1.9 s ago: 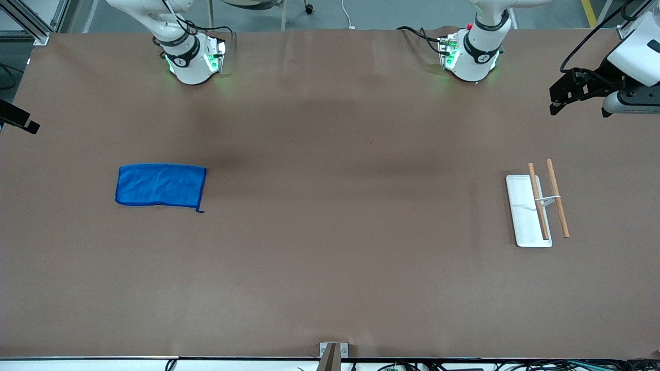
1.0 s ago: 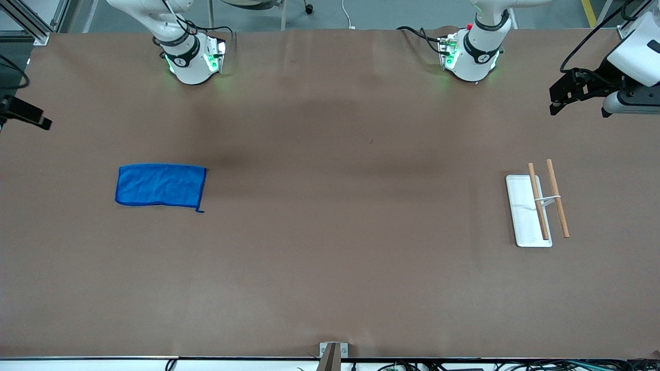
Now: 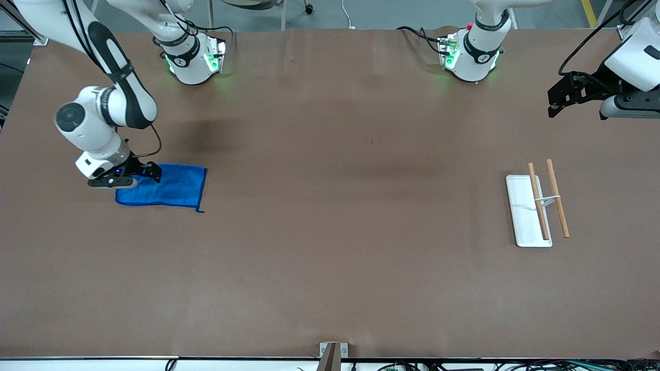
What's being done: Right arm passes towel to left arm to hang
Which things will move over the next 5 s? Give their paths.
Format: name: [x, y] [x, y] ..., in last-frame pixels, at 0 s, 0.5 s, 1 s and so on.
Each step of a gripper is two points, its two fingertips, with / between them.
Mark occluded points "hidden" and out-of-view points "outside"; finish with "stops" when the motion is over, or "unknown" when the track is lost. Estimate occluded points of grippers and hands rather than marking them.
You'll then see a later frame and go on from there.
blue towel: [161, 185] [161, 185] [164, 185] [170, 185] [178, 180] [259, 173] [328, 161] [359, 140] [382, 134] [391, 139] [395, 140]
robot's left gripper: [552, 114]/[599, 116] [552, 114]/[599, 116] [552, 114]/[599, 116] [552, 114]/[599, 116] [550, 114]/[597, 117] [491, 123]/[523, 134] [438, 163]/[446, 174] [405, 170]/[401, 172] [406, 155]/[394, 154] [407, 148]/[395, 147] [413, 150]/[402, 149]
robot's right gripper: [129, 181]/[155, 180] [140, 182]/[164, 181] [150, 180]/[159, 179] [152, 174]/[152, 174] [168, 170]/[169, 170] [246, 162]/[247, 162] [325, 149]/[326, 149] [363, 123]/[364, 123] [390, 124]/[391, 124] [396, 127]/[396, 126] [396, 127]/[396, 127]

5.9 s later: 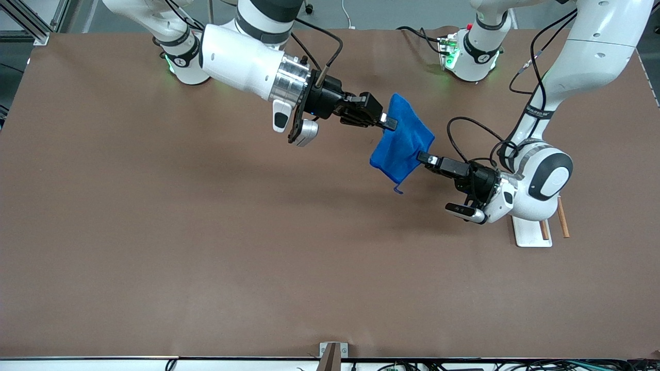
blue towel: [401, 143] [412, 152] [455, 186] [493, 192] [526, 199] [538, 192] [543, 189] [552, 197] [558, 197] [556, 197] [546, 199]
robot's left gripper: [417, 154]/[414, 154] [427, 156]/[426, 156] [470, 163]/[469, 163] [514, 185]/[514, 185] [540, 193]/[540, 193] [561, 181]/[561, 180] [566, 180]/[567, 179] [584, 190]/[585, 190] [597, 184]/[598, 184] [606, 183]/[608, 182] [608, 195]/[626, 183]
robot's right gripper: [396, 127]/[396, 126] [393, 129]/[398, 126] [311, 157]/[336, 149] [175, 185]/[206, 188] [51, 168]/[85, 177] [11, 128]/[48, 139] [7, 126]/[46, 134] outside/[38, 133] stops

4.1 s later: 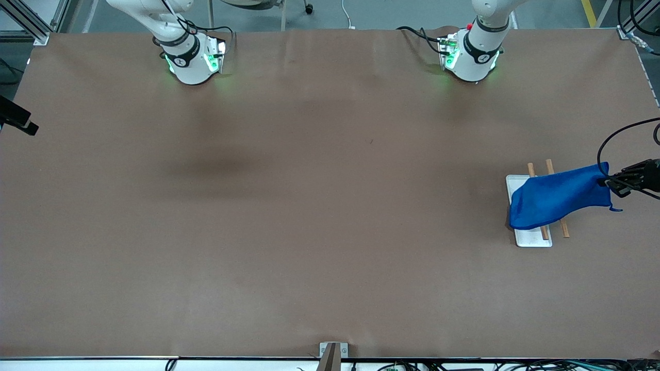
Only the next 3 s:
blue towel: [558, 197] [555, 197] [543, 199] stops
robot's left gripper: [599, 182]/[600, 182] [603, 186]/[608, 182] [616, 197]/[639, 183] [625, 187]/outside [594, 158]/[638, 155] [574, 125]/[624, 123] [545, 104]/[591, 104]

